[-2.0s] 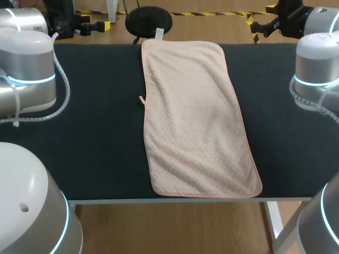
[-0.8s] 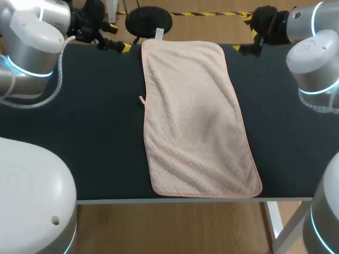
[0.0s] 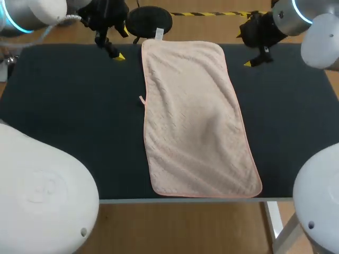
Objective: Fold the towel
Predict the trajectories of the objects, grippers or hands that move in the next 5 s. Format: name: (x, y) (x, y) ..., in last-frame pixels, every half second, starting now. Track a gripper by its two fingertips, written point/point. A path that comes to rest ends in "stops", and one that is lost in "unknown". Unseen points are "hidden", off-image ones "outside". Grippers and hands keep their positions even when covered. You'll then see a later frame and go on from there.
robot's left gripper: (128, 38)/(124, 58) (137, 53)/(128, 70) (149, 62)/(145, 79) (154, 75)/(151, 91) (155, 82)/(151, 98) (158, 87)/(155, 103) (158, 93)/(156, 108) (159, 97)/(157, 111) (159, 102)/(158, 105) (156, 98)/(156, 98) (156, 78)/(156, 78)
robot's right gripper: (244, 65)/(237, 40) (238, 76)/(231, 56) (235, 84)/(228, 65) (235, 95)/(229, 77) (229, 101)/(226, 85) (231, 105)/(228, 88) (230, 105)/(226, 89) (231, 109)/(227, 93) (231, 103)/(230, 99) (233, 97)/(233, 97) (236, 82)/(236, 82)

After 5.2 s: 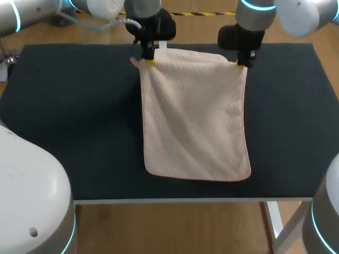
pink towel: (193, 111) (190, 80) (188, 49) (186, 27) (187, 42) (189, 58) (189, 76) (189, 87) stops
robot's left gripper: (153, 65)/(153, 66) (145, 26)/(145, 27) outside outside (148, 17)/(148, 17) (141, 38)/(141, 38) (144, 58)/(144, 59) (149, 69)/(149, 69) (149, 73)/(149, 73) (149, 71)/(149, 71) (151, 60)/(151, 67)
robot's right gripper: (239, 71)/(239, 71) (239, 31)/(238, 30) outside outside (235, 15)/(234, 14) (242, 38)/(242, 37) (241, 62)/(241, 62) (236, 71)/(236, 70) (230, 74)/(230, 74) (228, 71)/(228, 71) (229, 68)/(227, 60)

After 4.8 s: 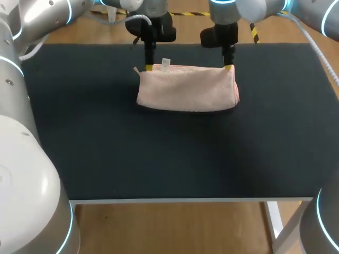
robot's left gripper: (150, 68)/(150, 71) (149, 49)/(145, 61) (143, 48)/(136, 62) (127, 52)/(122, 68) (121, 57)/(115, 74) stops
robot's right gripper: (228, 71)/(227, 66) (236, 66)/(230, 49) (233, 66)/(229, 48) (237, 68)/(233, 49) (238, 68)/(230, 49) (237, 58)/(233, 39) (241, 63)/(244, 47) (235, 62)/(244, 53) (237, 65)/(250, 65) (237, 76)/(247, 85) (237, 78)/(246, 94)

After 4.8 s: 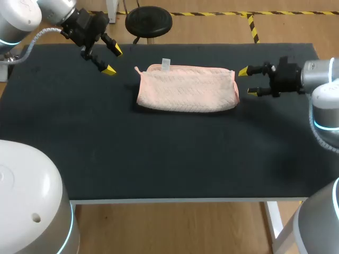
pink towel: (188, 88) (188, 88) (188, 88) (188, 88) (188, 88) (188, 88) (187, 88) (182, 86) (173, 84) (164, 84) (161, 85)
robot's right gripper: (238, 75)/(246, 90) (236, 77)/(246, 92) (235, 80)/(242, 93) (232, 85)/(240, 97) (229, 87)/(235, 100) (222, 87)/(228, 100) (220, 88)/(224, 96) (217, 81)/(218, 82) (184, 68)/(185, 69) (159, 71)/(160, 72) (146, 72)/(149, 74)

